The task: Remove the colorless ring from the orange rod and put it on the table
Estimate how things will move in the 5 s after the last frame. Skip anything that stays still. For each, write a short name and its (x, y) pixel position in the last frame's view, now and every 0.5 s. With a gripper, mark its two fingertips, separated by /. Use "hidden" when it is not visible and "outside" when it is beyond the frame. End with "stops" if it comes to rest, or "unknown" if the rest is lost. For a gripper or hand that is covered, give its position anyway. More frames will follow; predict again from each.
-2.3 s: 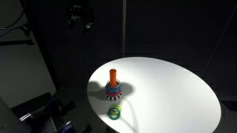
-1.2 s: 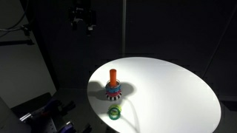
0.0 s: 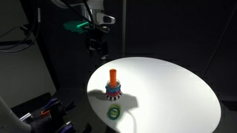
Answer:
gripper: (101, 64)/(92, 59) (102, 68)/(93, 62) (104, 69)/(95, 64) (106, 77)/(98, 70) (106, 83)/(100, 76) (110, 87)/(104, 80) (111, 89)/(106, 81) (114, 87)/(108, 80) (114, 88)/(109, 81) stops

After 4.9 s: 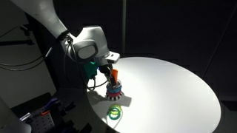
clear plastic ring: (114, 83) (115, 77) (115, 70) (120, 69) (125, 79) (125, 93) (123, 101) (122, 109) (122, 111) stops
gripper: (114, 89)/(110, 82) (114, 83)/(109, 76) (115, 76)/(110, 69) (120, 75)/(115, 68) (123, 86)/(119, 77) (122, 100)/(119, 90) (121, 110)/(118, 99) (121, 113)/(118, 102) (120, 113)/(116, 101) (113, 109)/(108, 98) (111, 96)/(106, 86)

